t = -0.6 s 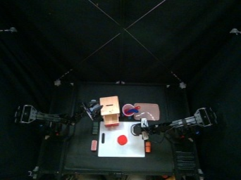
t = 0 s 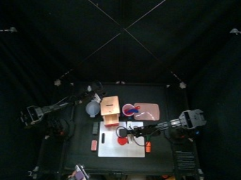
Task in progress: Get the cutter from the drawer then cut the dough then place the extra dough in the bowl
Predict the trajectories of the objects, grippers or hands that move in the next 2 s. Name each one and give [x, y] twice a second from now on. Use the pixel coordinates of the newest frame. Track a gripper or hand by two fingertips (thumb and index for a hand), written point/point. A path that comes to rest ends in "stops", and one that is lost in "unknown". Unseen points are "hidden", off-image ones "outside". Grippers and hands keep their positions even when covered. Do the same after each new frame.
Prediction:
wooden drawer with red front: [111, 120] [111, 120] [111, 120] [111, 117] [111, 114]
hand on the left: [78, 178]/[76, 171] [84, 175]/[87, 166] [89, 177]/[92, 168] stops
robot's left gripper: [103, 90]/[108, 96] [108, 87]/[110, 92] [114, 92]/[115, 97] [116, 93]/[117, 98] [117, 93]/[118, 98]
robot's right gripper: [122, 136]/[122, 130] [111, 137]/[111, 136] [104, 129]/[104, 129] [102, 123]/[102, 123] [101, 119]/[101, 118]

